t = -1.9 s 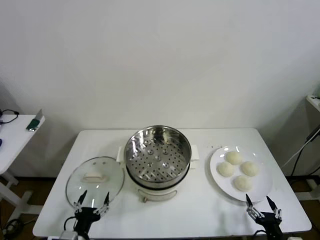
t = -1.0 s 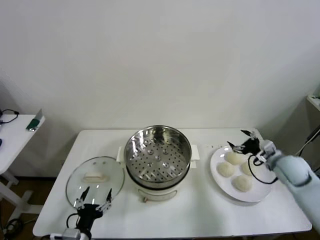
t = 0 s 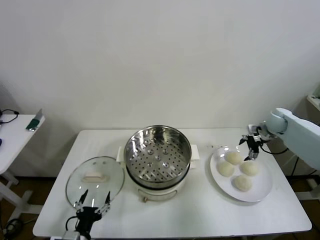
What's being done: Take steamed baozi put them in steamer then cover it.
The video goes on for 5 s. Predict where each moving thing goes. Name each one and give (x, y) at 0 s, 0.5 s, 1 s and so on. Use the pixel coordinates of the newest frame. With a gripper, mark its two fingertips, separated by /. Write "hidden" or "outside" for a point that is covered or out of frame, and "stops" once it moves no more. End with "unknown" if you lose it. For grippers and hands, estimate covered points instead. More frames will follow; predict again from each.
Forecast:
white baozi: (234, 157) (233, 155) (232, 153) (216, 145) (177, 129) (164, 132) (158, 140) (156, 143) stops
robot's right gripper: (239, 146)/(243, 162) (234, 149)/(238, 164) (233, 151)/(236, 163) (217, 125)/(223, 137) (164, 120)/(178, 128) (152, 135)/(167, 138) (148, 142)/(164, 145) (166, 126)/(183, 135) (221, 137)/(231, 154) (228, 153)/(232, 170) (225, 161)/(228, 176)

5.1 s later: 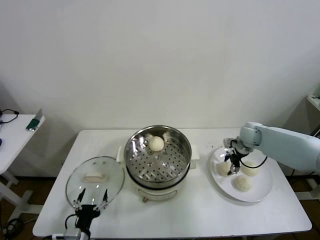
white baozi: (225, 169) (219, 149) (205, 134) (159, 139) (144, 151) (141, 156) stops
white baozi: (242, 183) (242, 183) (242, 183) (242, 183) (242, 183) (242, 183) (242, 183) (242, 183) (242, 183) (239, 176) (223, 149)
robot's left gripper: (84, 188)/(105, 189) (84, 188)/(105, 188) (86, 185)/(107, 186) (85, 184)/(106, 185) (85, 184)/(106, 185) (84, 184)/(106, 185) (85, 182)/(106, 183) (87, 182)/(108, 183) (86, 185)/(107, 186) (86, 185)/(108, 186) (89, 184)/(110, 185)
robot's right gripper: (225, 162)/(227, 175) (224, 154)/(226, 166) (198, 120)/(200, 132) (150, 131)/(153, 144) (142, 147)/(145, 160) (141, 146)/(144, 163) (189, 134)/(196, 152) (237, 157)/(244, 176) (242, 171)/(248, 189) (240, 177)/(244, 192) (229, 155)/(236, 169)

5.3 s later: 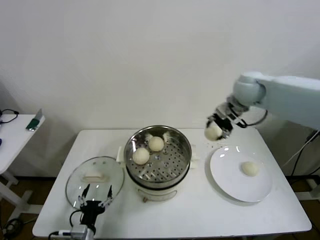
white baozi: (213, 132) (179, 152) (158, 168) (158, 174) stops
white baozi: (250, 169) (250, 169) (250, 169) (250, 169) (250, 169) (250, 169) (250, 169) (245, 162) (235, 145) (224, 128) (201, 134)
robot's left gripper: (89, 184)/(110, 185) (86, 185)/(107, 186) (85, 186)/(106, 187) (85, 187)/(107, 187) (86, 185)/(108, 186) (86, 185)/(107, 186) (85, 189)/(106, 190) (84, 190)/(106, 190) (85, 189)/(106, 190) (86, 186)/(107, 187) (86, 185)/(108, 186)
robot's right gripper: (201, 126)/(212, 139) (155, 147)/(171, 155) (149, 171)/(166, 177) (147, 171)/(167, 178) (166, 140)/(185, 151) (228, 133)/(239, 149) (248, 152)/(256, 168) (249, 160)/(255, 176) (250, 159)/(254, 172) (220, 122)/(224, 136) (179, 130)/(183, 145)

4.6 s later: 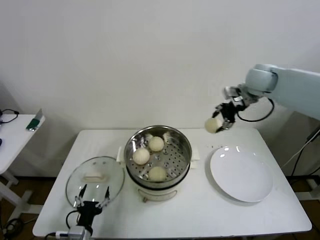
white baozi: (213, 125) (198, 136) (183, 147) (171, 156) stops
robot's left gripper: (86, 185)/(107, 186) (86, 185)/(108, 187) (85, 186)/(107, 188) (85, 185)/(106, 187) (85, 185)/(106, 187) (85, 182)/(107, 183) (80, 174)/(102, 176) (71, 167)/(92, 172) (82, 171)/(92, 180) (87, 169)/(91, 179) (91, 165)/(92, 172)
robot's right gripper: (209, 119)/(214, 133) (176, 135)/(180, 150) (172, 148)/(176, 162) (170, 146)/(176, 164) (166, 122)/(167, 141) (202, 97)/(193, 113) (237, 98)/(221, 107) (258, 166)/(240, 168) (271, 185)/(251, 185) (274, 193)/(254, 192) (274, 196)/(253, 196)

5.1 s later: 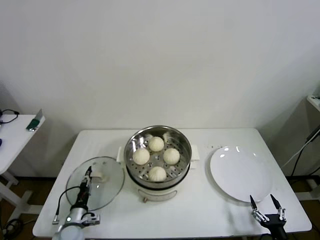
glass lid with white handle: (95, 183) (87, 173) (76, 151) (102, 141) (142, 143) (161, 148) (158, 152) stops
robot's left gripper: (91, 166)/(92, 172) (87, 164)/(87, 165) (67, 138)/(68, 139) (87, 122)/(88, 123) (130, 124)/(130, 126) (154, 129)/(154, 130) (155, 134)/(155, 135) (154, 136)/(154, 138) (153, 136)/(154, 144) (142, 135)/(155, 149) (99, 150)/(122, 157)
robot's right gripper: (274, 196)/(253, 196) (274, 194)/(252, 195) (272, 194)/(250, 195) (270, 191)/(248, 192) (269, 188)/(248, 190) (269, 189)/(249, 190) (270, 189)/(249, 190) (271, 190)/(250, 191) (273, 192)/(252, 191) (271, 189)/(250, 187) (267, 187)/(246, 186)

